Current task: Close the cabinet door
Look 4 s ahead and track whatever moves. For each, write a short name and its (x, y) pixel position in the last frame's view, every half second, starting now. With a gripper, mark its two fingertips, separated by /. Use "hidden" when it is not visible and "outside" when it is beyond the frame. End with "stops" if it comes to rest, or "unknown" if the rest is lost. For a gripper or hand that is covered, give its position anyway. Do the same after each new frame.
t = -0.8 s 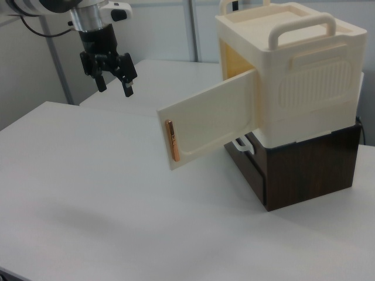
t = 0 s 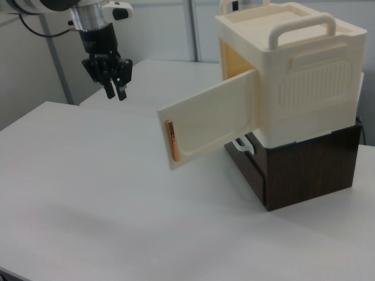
cream cabinet door with copper handle: (211, 118) (211, 118) (211, 118) (211, 118) (211, 116) (207, 100) (216, 94) (227, 89) (238, 84)
gripper: (125, 99)/(112, 98) (125, 87)/(125, 87) (168, 78)/(167, 78) (207, 94)/(207, 94) (209, 115)/(209, 115) (212, 86)/(212, 86) (231, 74)/(231, 74) (230, 70)/(229, 70) (168, 84)/(168, 84)

